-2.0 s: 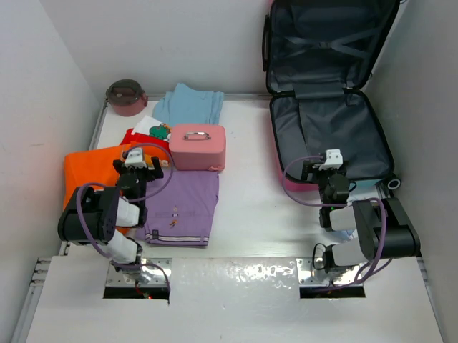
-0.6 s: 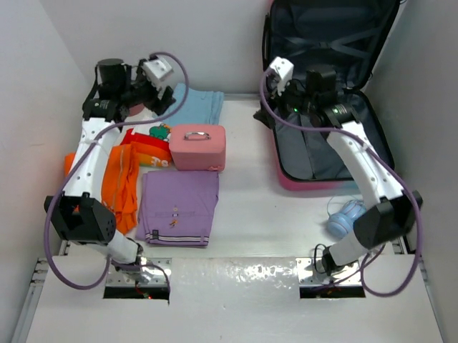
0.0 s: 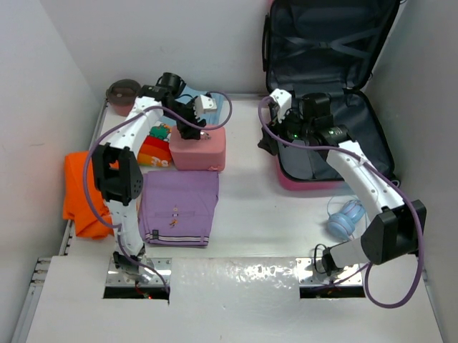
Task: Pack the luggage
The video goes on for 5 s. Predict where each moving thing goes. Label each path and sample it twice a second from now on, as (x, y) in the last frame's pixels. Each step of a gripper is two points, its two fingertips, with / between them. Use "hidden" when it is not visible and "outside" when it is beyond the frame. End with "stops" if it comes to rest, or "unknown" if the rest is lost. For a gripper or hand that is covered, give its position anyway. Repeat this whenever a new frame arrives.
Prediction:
pink cosmetic case: (198, 146) (198, 146) (215, 143) (225, 148) (230, 154) (232, 152) (242, 127) (300, 104) (314, 112) (301, 124) (313, 125)
robot's left gripper: (199, 125)/(201, 138) (199, 134)/(199, 136) (212, 125)/(212, 127) (228, 131)/(228, 133) (233, 137)/(232, 139) (234, 128)/(233, 138) (207, 80)/(225, 104) (162, 94)/(189, 107) (162, 98)/(188, 112) (162, 101)/(188, 114) (164, 102)/(189, 116)
robot's right gripper: (259, 144)/(273, 127) (254, 143)/(267, 127) (234, 134)/(244, 115) (231, 136)/(240, 117) (231, 141)/(236, 129) (233, 139)/(233, 138) (242, 126)/(243, 125) (305, 82)/(307, 82) (324, 93)/(326, 93) (308, 110)/(310, 111) (335, 122)/(337, 125)

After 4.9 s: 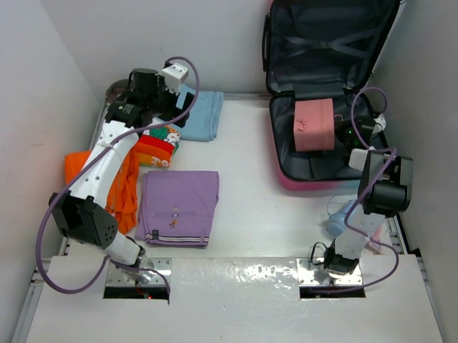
pink cosmetic case: (314, 125) (307, 125) (311, 127) (311, 127) (306, 126) (299, 122) (307, 128) stops
robot's left gripper: (163, 102)/(188, 115) (164, 103)/(189, 116) (165, 105)/(189, 119) (167, 107)/(190, 122) (166, 108)/(189, 123) (142, 103)/(168, 112) (102, 67)/(121, 65) (125, 85)/(132, 76) (121, 84)/(128, 73) (123, 88)/(129, 77) (127, 82)/(127, 80)
robot's right gripper: (335, 123)/(336, 125) (328, 118)/(343, 125) (332, 110)/(351, 121) (323, 112)/(339, 123) (317, 112)/(323, 116) (303, 102)/(314, 108) (296, 102)/(319, 107) (294, 107)/(317, 113) (285, 97)/(310, 101) (288, 90)/(314, 92) (284, 86)/(311, 86)

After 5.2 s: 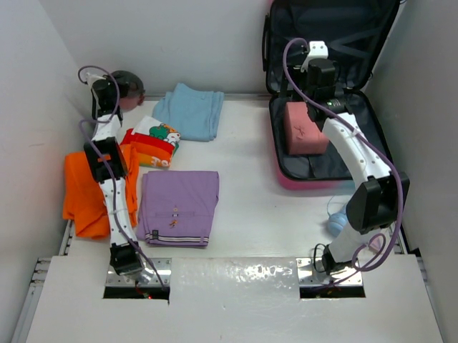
round pink pot with lid: (125, 90) (130, 91) (137, 75) (175, 62) (204, 73) (202, 75) (203, 79) (205, 85) (210, 109) (235, 122) (289, 75)
robot's left gripper: (129, 77)/(129, 76) (133, 78)/(134, 77) (142, 65)/(143, 65) (191, 53)/(191, 52) (214, 67)/(214, 67) (214, 68)/(215, 68) (217, 73)/(217, 72) (217, 74)/(218, 74) (214, 99)/(222, 93) (195, 90)/(212, 86) (154, 83)/(175, 81)
robot's right gripper: (283, 84)/(311, 83) (277, 88)/(304, 84) (227, 109)/(248, 94) (195, 89)/(218, 76) (213, 88)/(236, 81) (205, 90)/(225, 84) (208, 81)/(220, 78) (211, 82)/(216, 81) (217, 112)/(222, 110) (229, 124)/(234, 123) (286, 73)/(291, 72)

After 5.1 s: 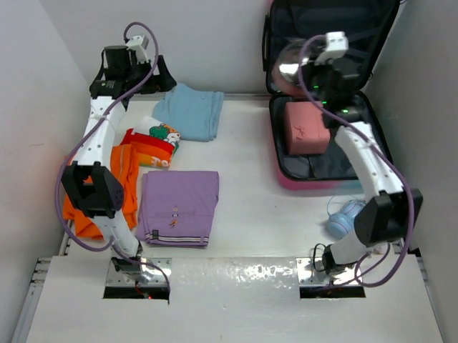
round pink pot with lid: (298, 68) (346, 109) (344, 127) (333, 128) (334, 131) stops
blue and pink headphones: (355, 223) (355, 223) (355, 223) (355, 223) (355, 223) (355, 223) (355, 223) (355, 223) (355, 223) (354, 221) (351, 209)
robot's left gripper: (155, 84)/(176, 83) (158, 95)/(179, 93) (159, 100)/(179, 98) (158, 100)/(179, 99) (155, 100)/(175, 98) (157, 100)/(177, 98) (161, 97)/(182, 100) (168, 97)/(188, 101) stops
robot's right gripper: (302, 67)/(308, 67) (351, 101)/(357, 101) (348, 115)/(354, 115) (332, 116)/(337, 117) (324, 115)/(347, 117) (328, 117)/(358, 120) (323, 187)/(351, 193) (375, 199)/(392, 221) (374, 221)/(384, 239) (370, 217)/(381, 233) (373, 219)/(375, 221)

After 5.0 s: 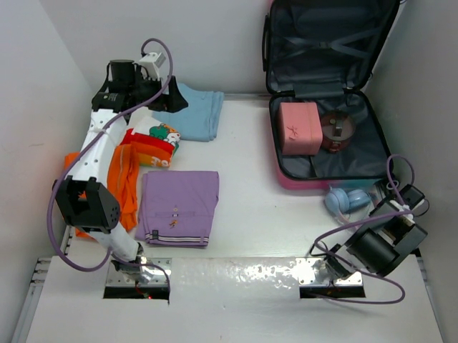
blue and pink headphones: (351, 209) (336, 208) (310, 206) (310, 180) (341, 145) (357, 146) (352, 147) (348, 148) (346, 150) stops
robot's left gripper: (168, 100)/(187, 104) (170, 93)/(188, 97) (174, 80)/(191, 83) (174, 82)/(191, 84) (167, 84)/(183, 84) (160, 88)/(176, 87) stops
robot's right gripper: (373, 219)/(375, 221) (357, 218)/(359, 220) (333, 211)/(336, 212) (335, 179)/(337, 180) (374, 157)/(377, 159) (376, 165)/(378, 167) (368, 162)/(377, 169) (348, 149)/(367, 153) (333, 156)/(350, 155) (322, 157)/(330, 156) (321, 154)/(322, 153)

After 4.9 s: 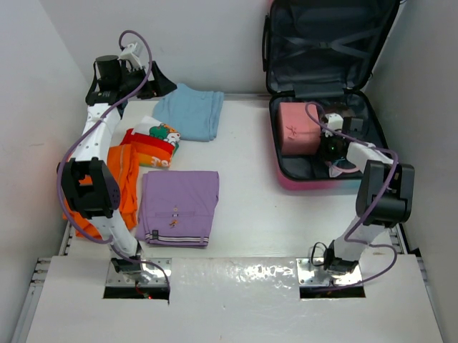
folded purple garment: (178, 209) (178, 209) (178, 209) (178, 209) (178, 209) (190, 204) (220, 195) (221, 193) (224, 186) (258, 142) (322, 121)
robot's left gripper: (159, 88)/(176, 86) (159, 89)/(175, 87) (158, 89)/(175, 87) (114, 103)/(129, 101) (108, 130)/(127, 127) (116, 130)/(133, 129) (176, 173)/(192, 178) (185, 181)/(201, 181) (202, 179)/(204, 178) (229, 125)/(230, 125) (307, 116)/(308, 116)
robot's right gripper: (320, 157)/(322, 156) (323, 164)/(325, 164) (328, 147)/(350, 145) (249, 129)/(265, 120) (203, 193)/(222, 189) (207, 193)/(208, 193) (248, 180)/(249, 180) (245, 182)/(246, 182) (247, 177)/(248, 177) (270, 118)/(271, 118) (362, 99)/(363, 99)

